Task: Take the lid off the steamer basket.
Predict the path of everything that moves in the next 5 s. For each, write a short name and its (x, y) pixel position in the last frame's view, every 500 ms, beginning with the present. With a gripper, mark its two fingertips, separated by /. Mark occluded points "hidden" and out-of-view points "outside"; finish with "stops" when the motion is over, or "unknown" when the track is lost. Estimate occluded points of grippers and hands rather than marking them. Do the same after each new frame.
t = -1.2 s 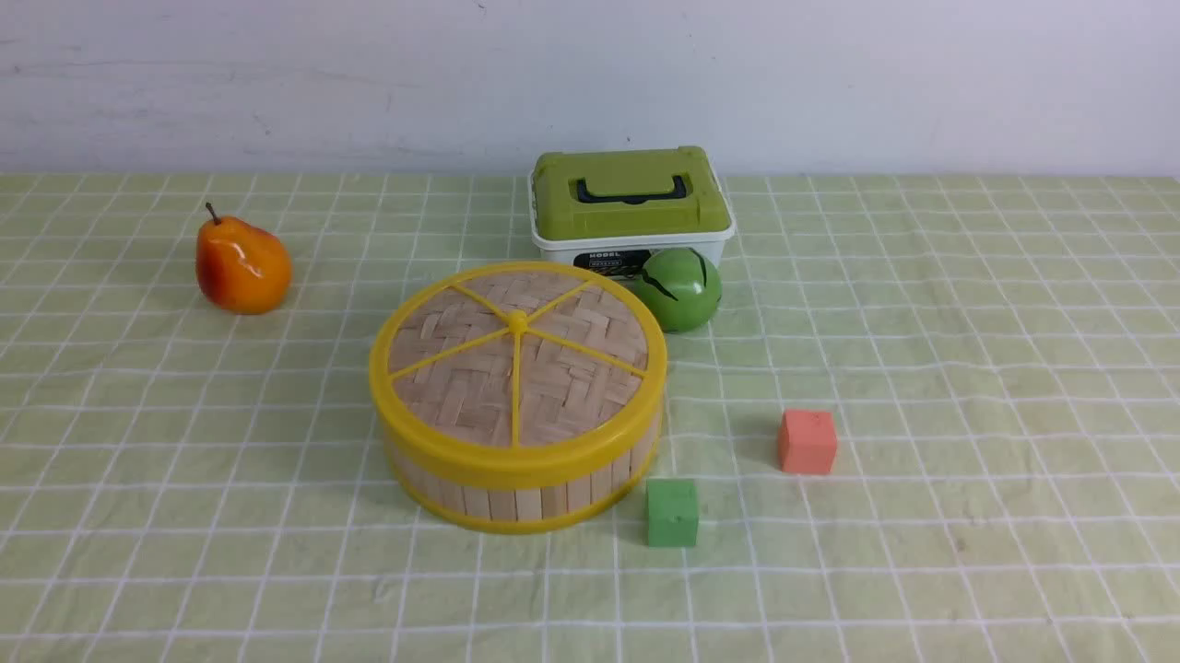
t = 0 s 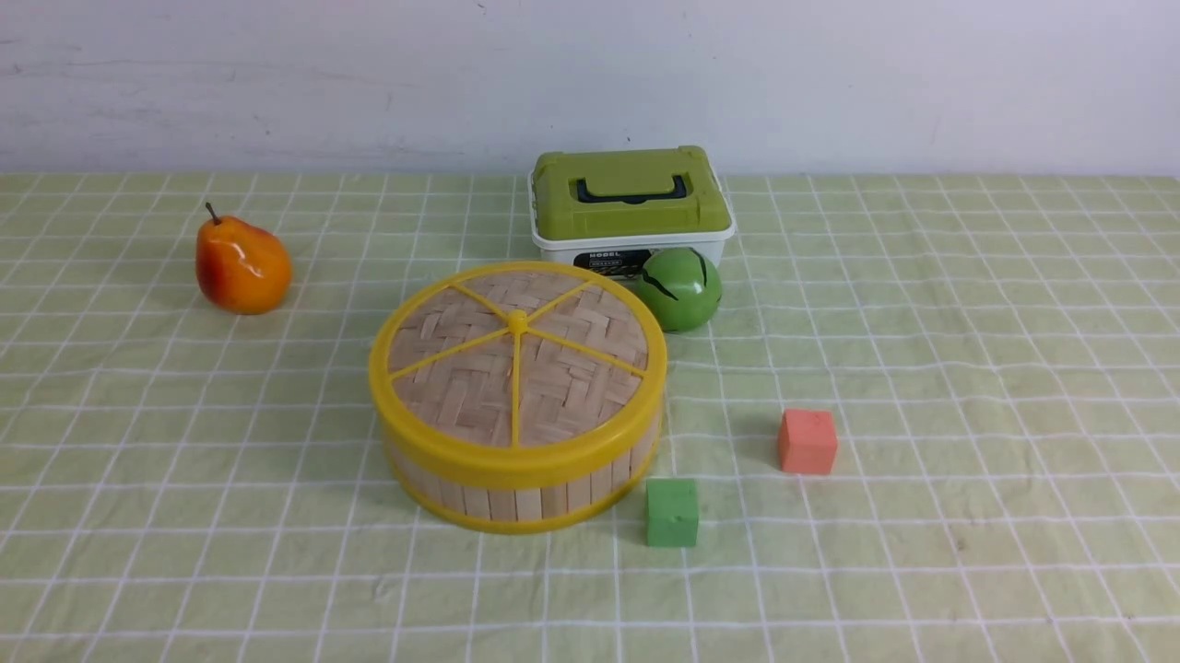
yellow-rimmed woven steamer lid: (518, 368) (518, 368) (518, 368) (518, 368) (518, 368) (518, 368) (518, 368) (518, 368) (518, 368) (514, 341) (422, 236)
robot's left gripper: outside outside outside outside outside (219, 287)/(219, 287) (431, 293)/(431, 293) (530, 274)/(567, 281) (524, 314)/(569, 325) (522, 320)/(538, 323) (456, 145)/(476, 148)

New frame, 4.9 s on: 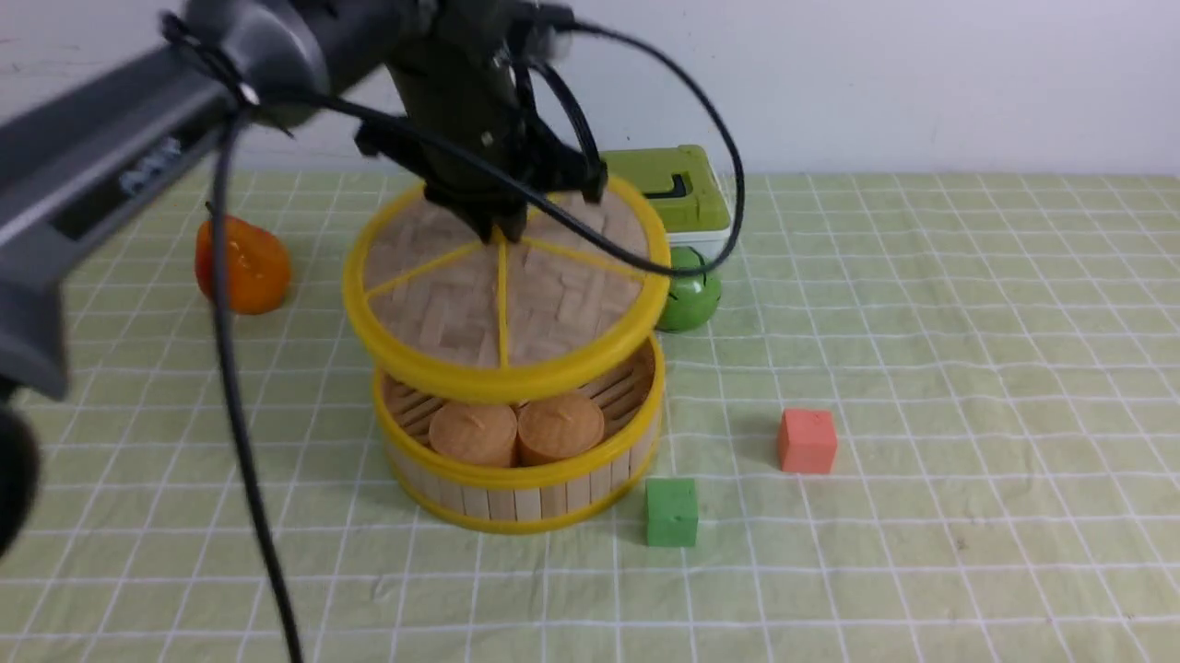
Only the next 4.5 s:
yellow-rimmed woven steamer lid: (507, 285) (240, 212) (212, 402) (220, 418) stops
robot's left gripper: (507, 229)/(525, 232) (145, 252)/(166, 252) (204, 357)/(224, 353) (192, 177)/(207, 173) (15, 362)/(15, 362) outside outside outside stops

